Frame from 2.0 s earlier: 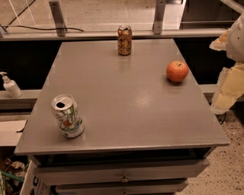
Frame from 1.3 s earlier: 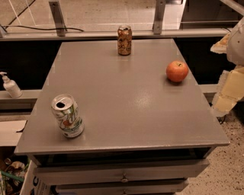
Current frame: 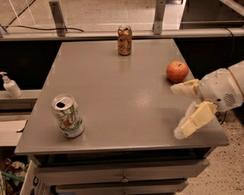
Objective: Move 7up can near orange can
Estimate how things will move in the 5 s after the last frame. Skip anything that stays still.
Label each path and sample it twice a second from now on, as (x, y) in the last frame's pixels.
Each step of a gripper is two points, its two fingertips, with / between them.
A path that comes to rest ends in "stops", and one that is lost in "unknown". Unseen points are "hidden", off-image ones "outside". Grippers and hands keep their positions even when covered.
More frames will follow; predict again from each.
7up can: (68, 116) (68, 116) (68, 116) (68, 116) (68, 116) (68, 116) (68, 116) (68, 116) (68, 116) (69, 115) (72, 110)
robot gripper: (172, 88)/(178, 135) (165, 88)/(174, 134) (164, 88)/(175, 135) (153, 86)/(163, 135) (136, 84)/(141, 136) (117, 84)/(116, 138) (99, 86)/(90, 140) (94, 86)/(86, 141) (84, 88)/(78, 145) (75, 90)/(70, 143) (73, 91)/(67, 126)

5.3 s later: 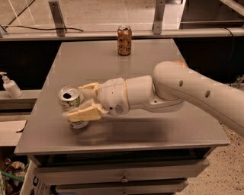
7up can: (74, 107) (93, 86) (103, 76) (112, 68) (127, 60) (133, 53) (140, 46) (141, 45) (144, 40) (146, 38) (143, 38)
robot gripper: (72, 91)/(64, 115) (91, 73)/(84, 93) (101, 63)/(93, 82) (111, 56)/(103, 75) (126, 49)/(118, 65) (132, 42)/(124, 57) (138, 36)/(131, 49) (140, 35)/(133, 49) (143, 31)/(136, 44) (144, 30)/(138, 41) (142, 30)/(135, 41)

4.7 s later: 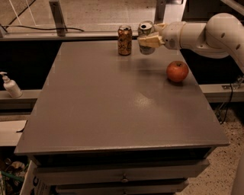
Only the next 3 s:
7up can: (146, 38) (142, 39) (138, 42) (139, 45) (140, 45) (140, 45) (141, 46)
robot gripper: (145, 29)/(138, 40) (140, 30)/(133, 41) (137, 32)/(130, 43) (137, 35)/(131, 46) (138, 36)/(132, 46) (139, 35)/(131, 49) (143, 30)/(129, 56)

